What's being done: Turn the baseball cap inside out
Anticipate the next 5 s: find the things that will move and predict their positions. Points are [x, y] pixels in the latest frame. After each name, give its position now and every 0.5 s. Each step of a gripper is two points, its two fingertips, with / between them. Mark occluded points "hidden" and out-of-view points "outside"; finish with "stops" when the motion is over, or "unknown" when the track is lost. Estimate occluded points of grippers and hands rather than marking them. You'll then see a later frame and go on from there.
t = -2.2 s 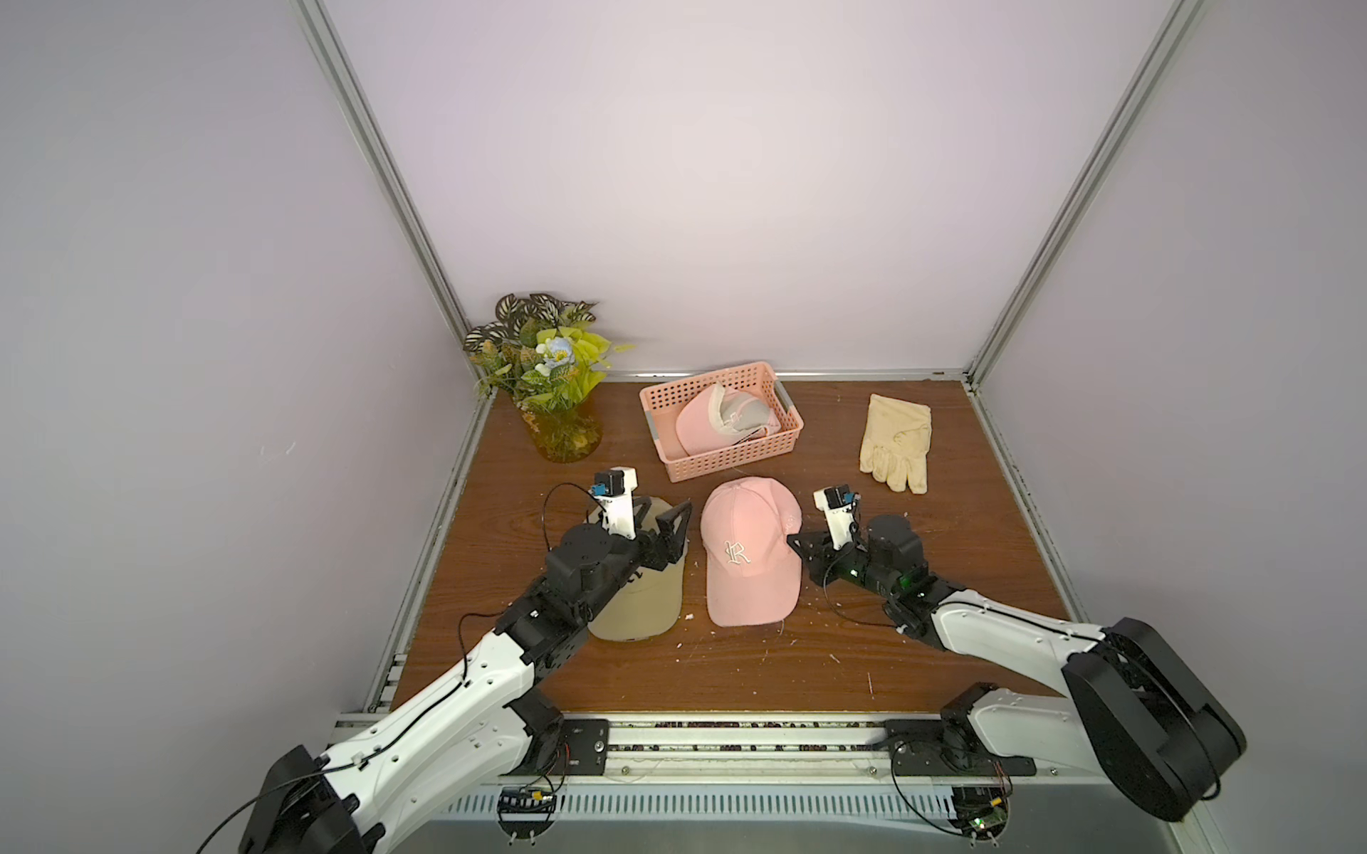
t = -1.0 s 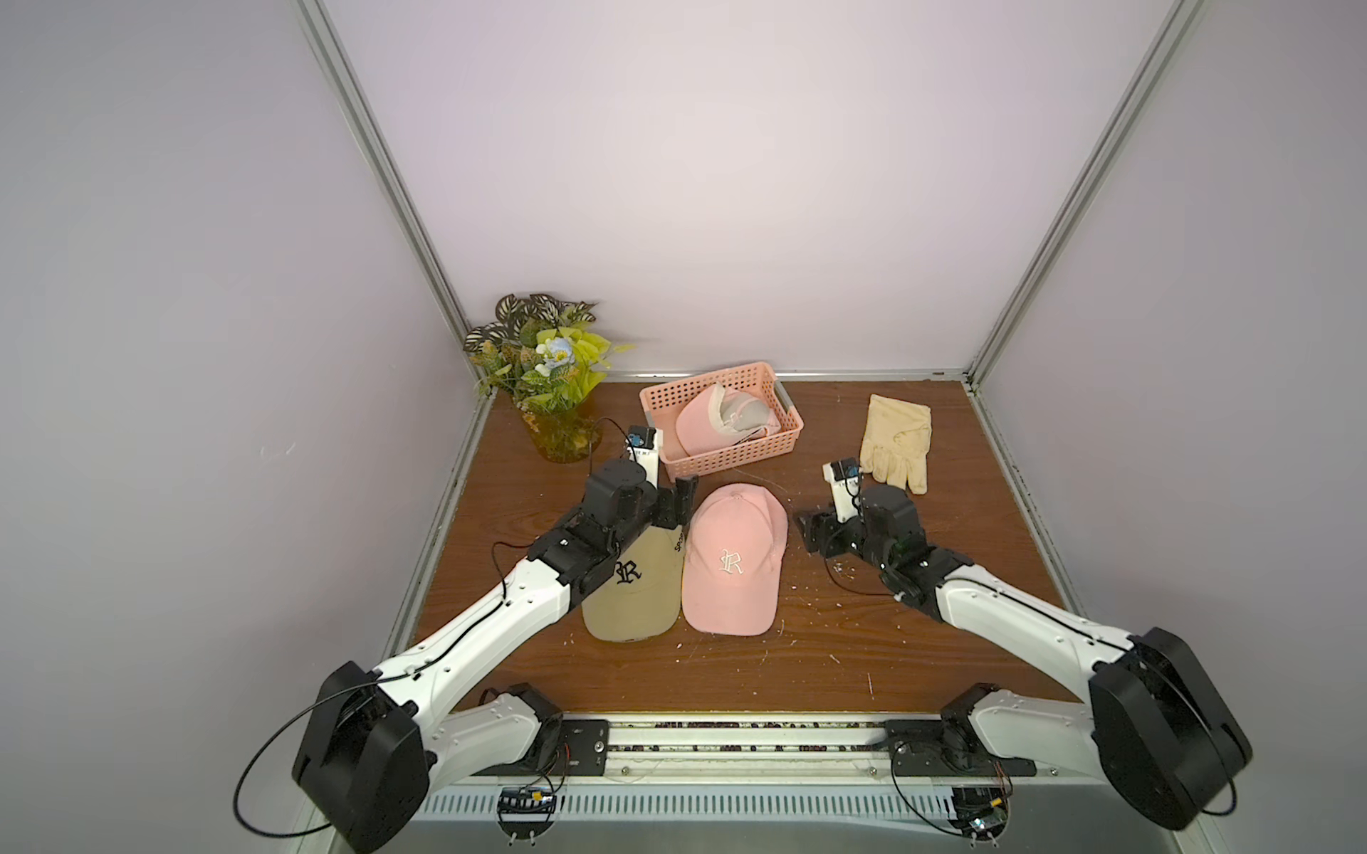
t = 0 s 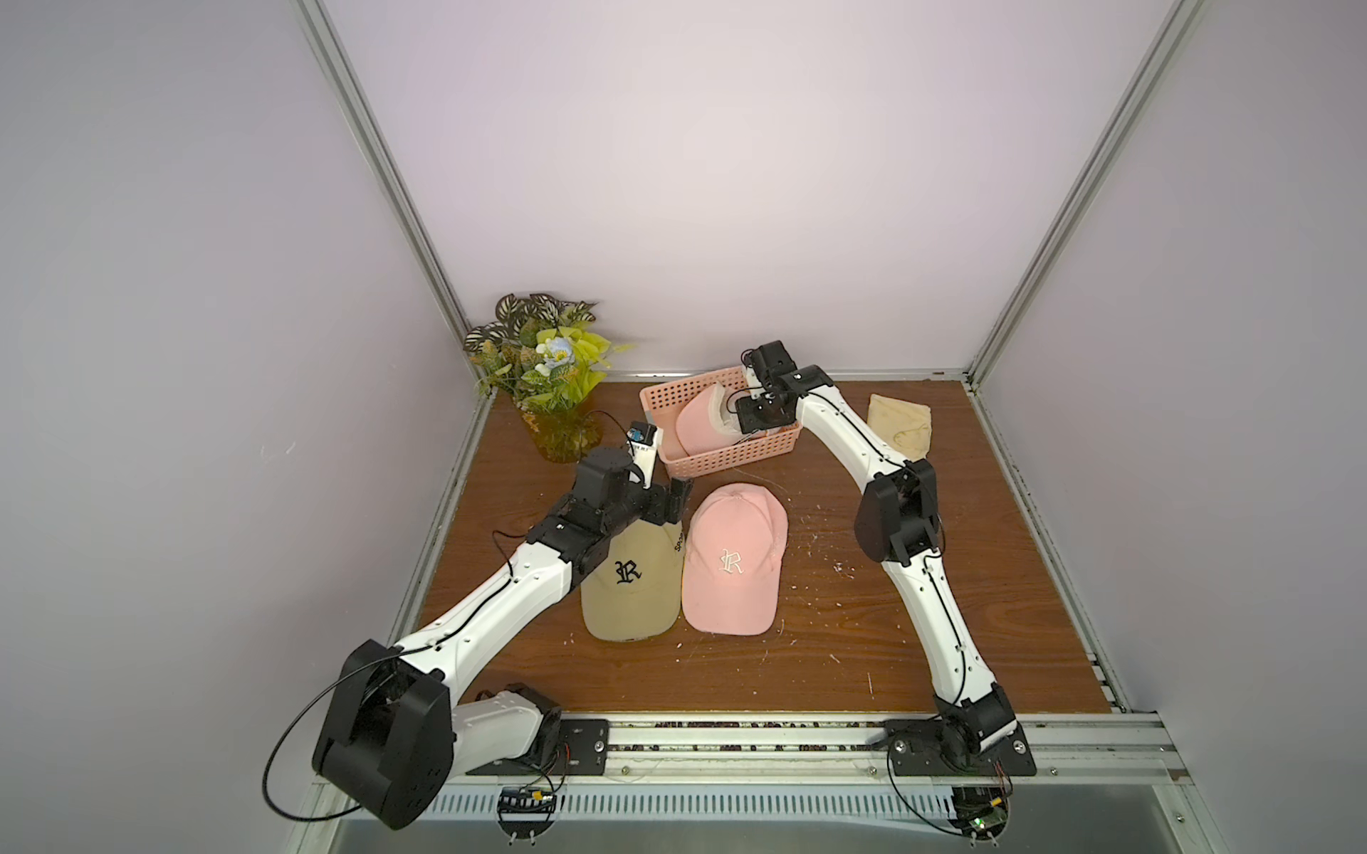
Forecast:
pink baseball cap with cream lining: [724, 418] [724, 418] [737, 408] [744, 383] [742, 377] [715, 421] [748, 433] [786, 457] [778, 455] [777, 465] [773, 493]
robot's left gripper: [648, 468]/[690, 481] [647, 468]/[689, 481] [647, 468]/[690, 481] [662, 443]/[702, 474] [671, 427]/[709, 465] [679, 429]/[712, 463] [700, 452]/[702, 454] [734, 480]/[736, 482] [741, 495]/[742, 497] [751, 504]/[755, 510] [754, 505]/[755, 507]
robot's right gripper: [740, 418]/[765, 413] [753, 419]/[754, 418] [755, 389]/[756, 389] [774, 324]/[775, 324] [763, 358]/[764, 358] [730, 392]/[731, 392] [741, 398]/[747, 398] [789, 402]/[822, 394] [799, 458]/[839, 430] [791, 474]/[801, 463] [799, 489]/[800, 489]

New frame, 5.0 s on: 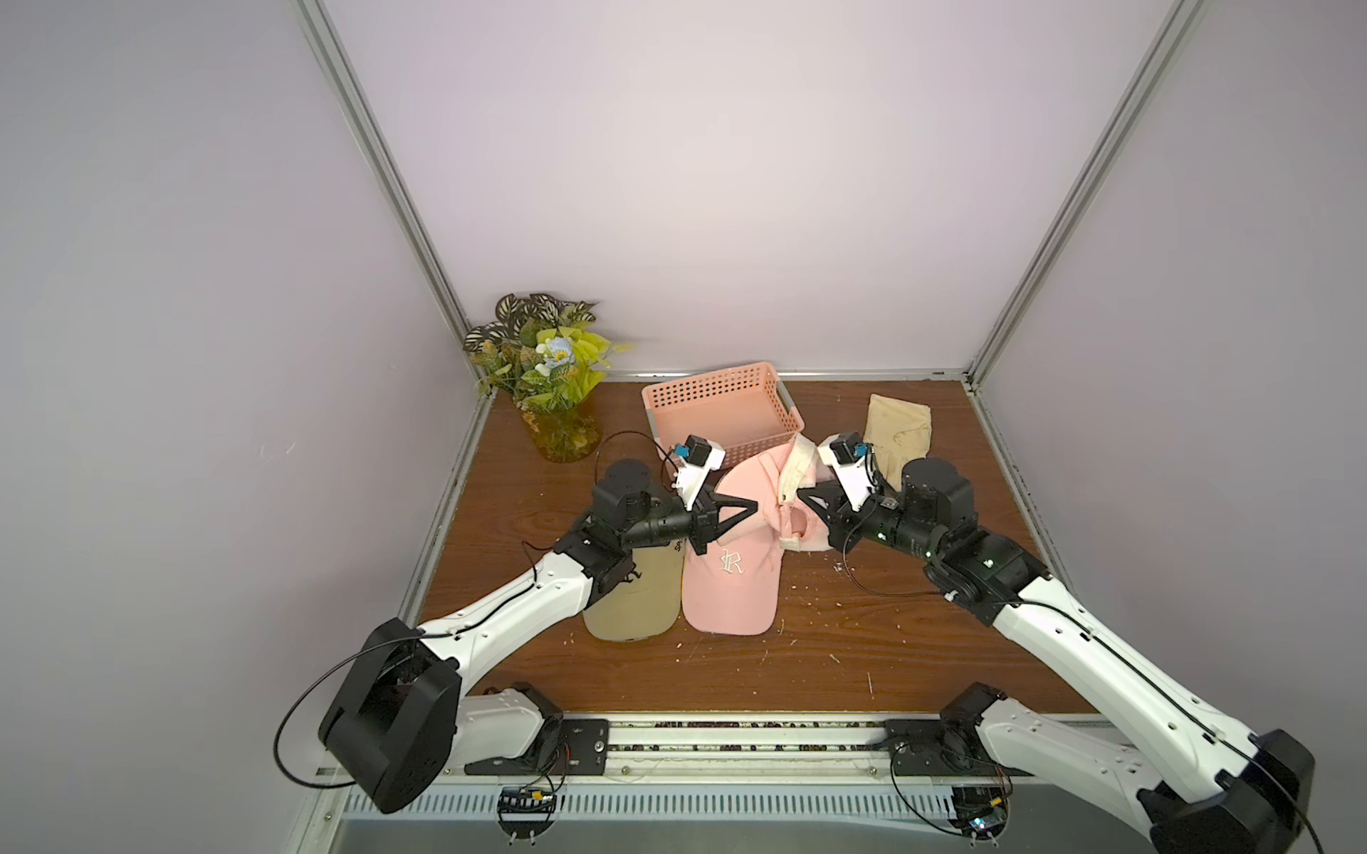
pink baseball cap with cream lining: [773, 493] [787, 490] [786, 476] [791, 483] [809, 511] [827, 539] [835, 547] [833, 538] [831, 538] [819, 515] [806, 492]
robot's left gripper: [754, 505]/[755, 507] [749, 503]/[751, 504] [750, 480]/[752, 481] [772, 478]/[775, 479] [778, 489]/[780, 490] [810, 535]/[812, 536] [812, 538]/[815, 539] [811, 529]/[813, 529] [809, 527]/[812, 528] [788, 506]/[790, 506] [759, 478]/[760, 478]
robot's right gripper: [799, 489]/[800, 489] [856, 473]/[896, 470] [837, 477]/[877, 463] [783, 510]/[798, 494] [804, 482]/[821, 476] [842, 518]/[870, 518] [840, 548]/[872, 552] [841, 542]/[871, 548] [850, 540]/[855, 541] [833, 514]/[837, 514] [861, 490]/[864, 490]

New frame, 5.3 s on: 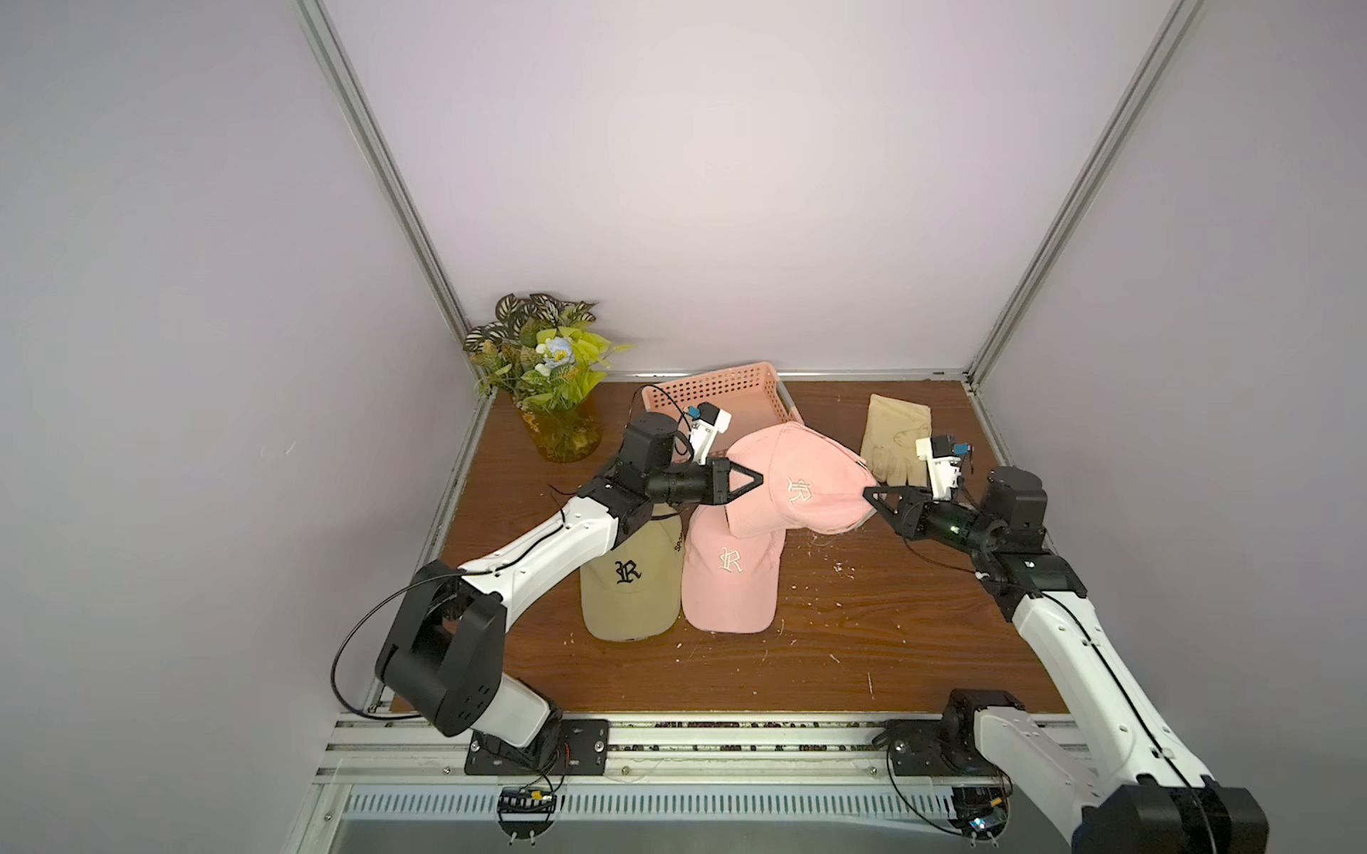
pink baseball cap with cream lining: [799, 478] [777, 445] [775, 431] [790, 445] [809, 455] [808, 454] [784, 470] [765, 485] [752, 486] [744, 471] [741, 464]
robot's left gripper: [755, 477]/[757, 477] [751, 449]/[753, 448] [752, 432]/[753, 429] [771, 451]/[771, 448] [766, 462]/[784, 430] [680, 420]/[723, 420] [709, 445]/[742, 472] [739, 468]/[740, 470] [724, 466]/[726, 468] [719, 455]/[721, 457] [721, 444]/[722, 446]
robot's right gripper: [869, 490]/[872, 490] [870, 497]/[894, 486] [809, 523]/[838, 490] [787, 501]/[814, 471] [816, 470]/[818, 469] [842, 438]/[845, 436] [813, 455]/[815, 454] [798, 474]/[800, 472] [779, 508]/[791, 487] [776, 522]/[786, 495] [768, 548]/[770, 517]

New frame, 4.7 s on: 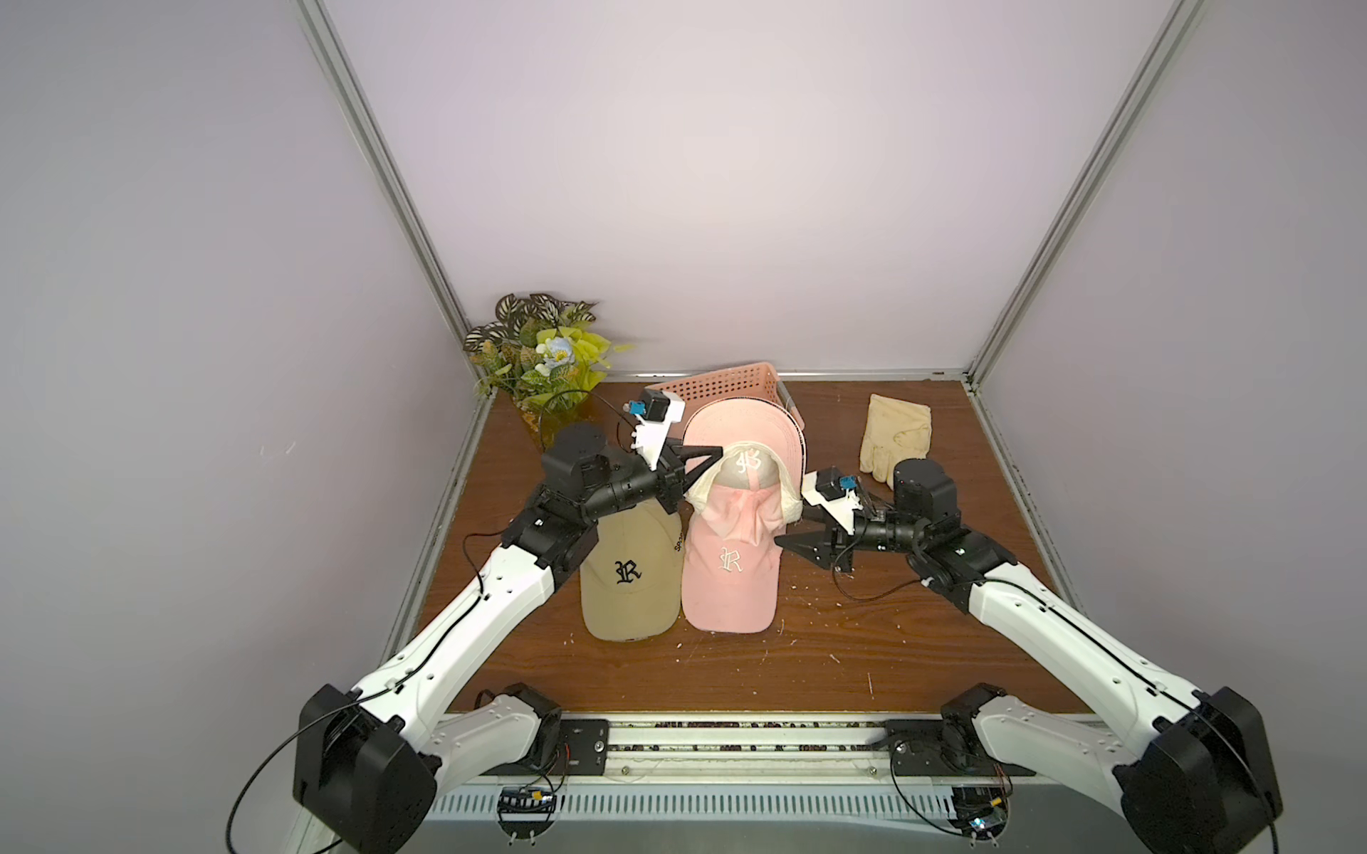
pink baseball cap with cream lining: [743, 468] [739, 461] [747, 450] [754, 438] [760, 429] [754, 429] [745, 431] [756, 440] [754, 444] [771, 441] [786, 443]
robot's left gripper: [719, 450]/[721, 451] [721, 441]/[722, 443] [716, 431]/[718, 432] [727, 433]/[728, 434] [729, 425]/[730, 425] [724, 425]/[726, 425] [709, 418]/[711, 418] [714, 421]/[716, 422] [723, 430]/[725, 431] [744, 409]/[746, 410] [758, 427]/[760, 427]
robot's right gripper: [774, 540]/[779, 510] [767, 531]/[770, 508] [789, 492]/[790, 491] [835, 439]/[836, 439] [824, 456]/[840, 456] [808, 470]/[832, 469] [798, 485]/[799, 484] [803, 485]/[805, 485] [813, 487]/[834, 480] [785, 477]/[800, 465] [778, 451]/[795, 442]

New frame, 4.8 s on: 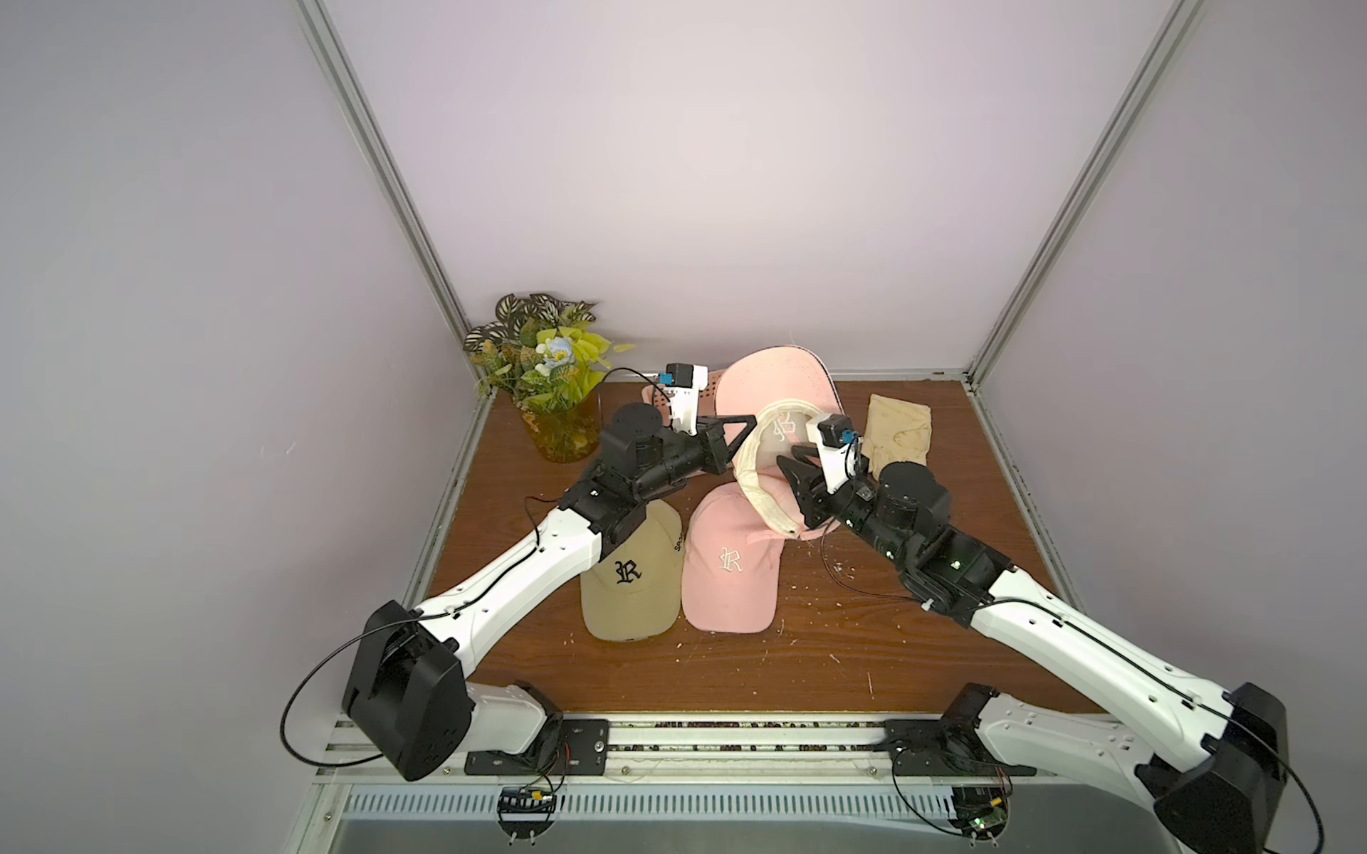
robot's right gripper: [778, 457]/[792, 448] [764, 454]/[789, 441] [757, 480]/[794, 459] [779, 463]/[814, 445] [800, 448]/[828, 442] [784, 459]/[817, 449] [750, 490]/[779, 469] [780, 452]/[823, 431] [802, 448]/[848, 430] [830, 423]/[865, 422] [853, 413]/[864, 430]

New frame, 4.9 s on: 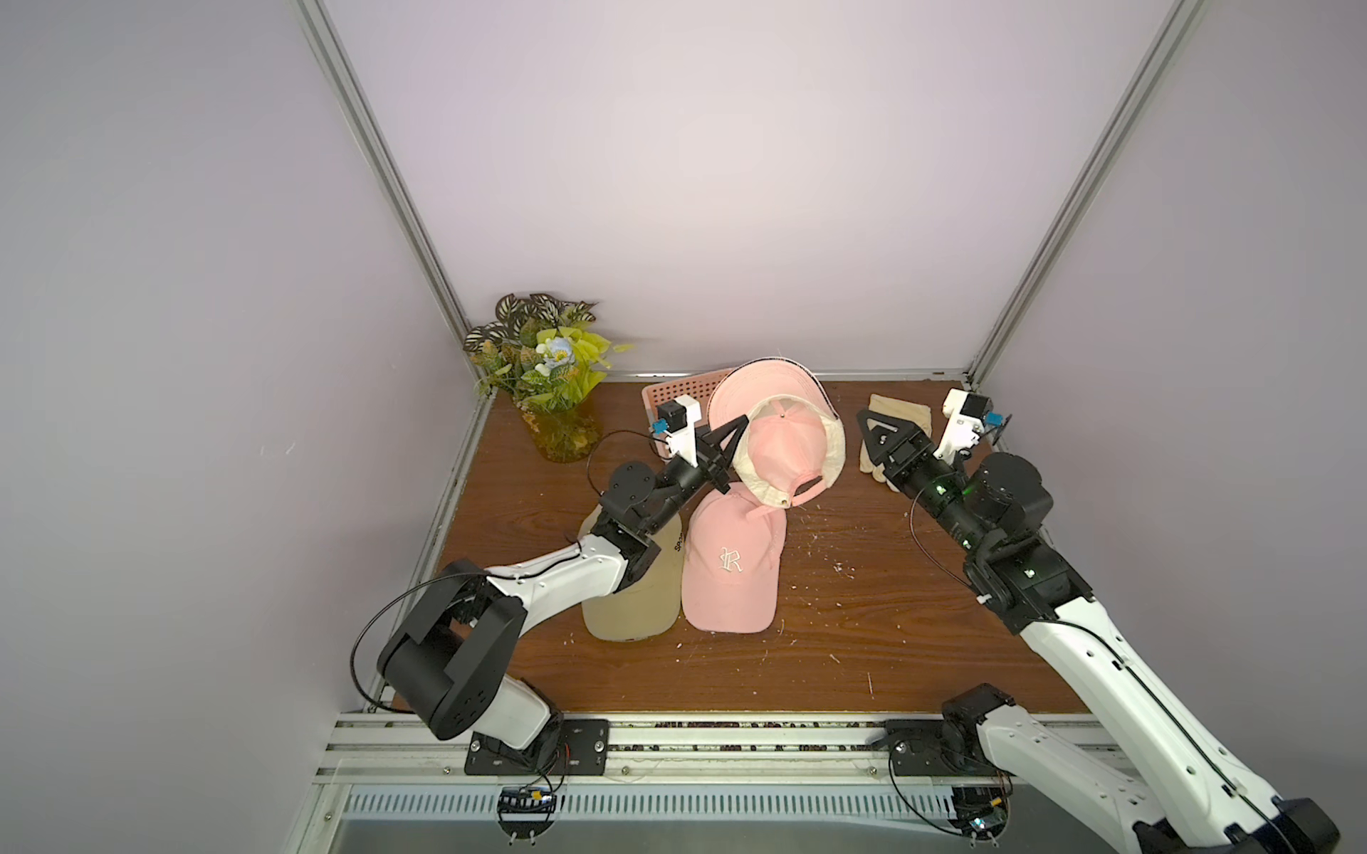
pink baseball cap with cream lining: [777, 433] [780, 437] [782, 440] [786, 439] [795, 434] [818, 433] [829, 466] [812, 524] [821, 538] [827, 548] [829, 551]
robot's left gripper: [743, 418]/[745, 419] [748, 420]/[750, 422] [749, 422]/[751, 424] [755, 430]/[757, 432] [756, 430]/[765, 441] [750, 456]/[778, 501] [716, 467]/[750, 498] [686, 485]/[723, 500] [688, 492]/[725, 506] [687, 494]/[725, 508] [605, 483]/[651, 479]
robot's right gripper: [858, 413]/[872, 428] [840, 409]/[845, 429] [837, 411]/[839, 434] [838, 408]/[838, 426] [839, 413]/[839, 415] [855, 422]/[856, 423] [858, 449]/[859, 449] [835, 517]/[836, 517] [859, 521]/[867, 522] [861, 547]/[894, 553] [894, 526]/[939, 539]

